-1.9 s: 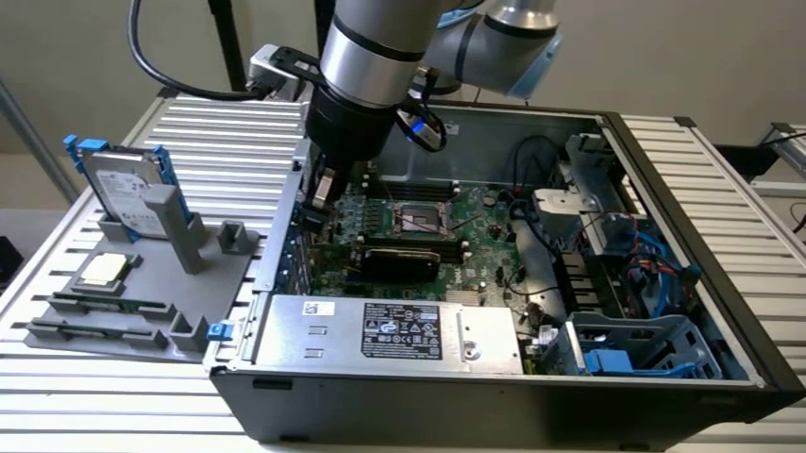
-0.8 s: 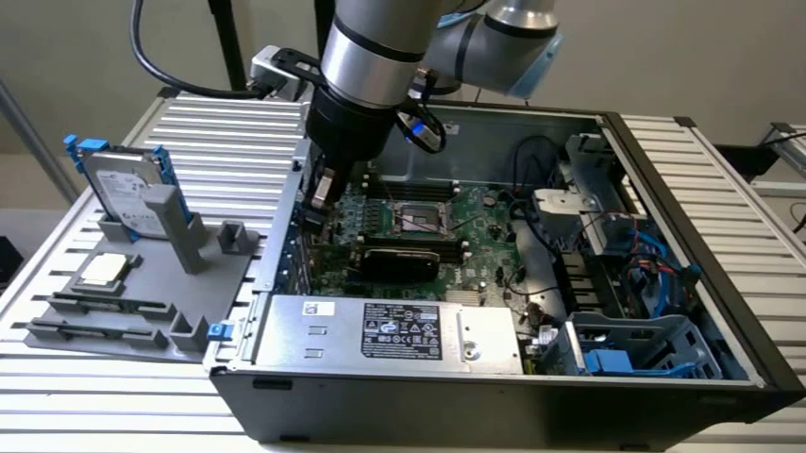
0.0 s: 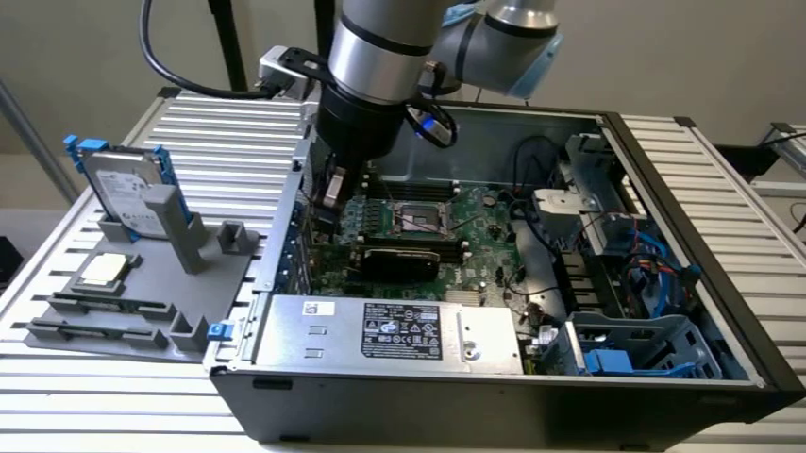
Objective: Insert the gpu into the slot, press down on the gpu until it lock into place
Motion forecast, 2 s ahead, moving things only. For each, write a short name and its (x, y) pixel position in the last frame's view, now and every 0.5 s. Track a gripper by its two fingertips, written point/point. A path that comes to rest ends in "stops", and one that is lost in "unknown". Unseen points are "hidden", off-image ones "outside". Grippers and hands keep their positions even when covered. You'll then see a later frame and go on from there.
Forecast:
gripper: (325, 226)/(325, 227) (339, 229)/(339, 229) (353, 231)/(353, 232) (366, 233)/(366, 233) (369, 230)/(369, 231)

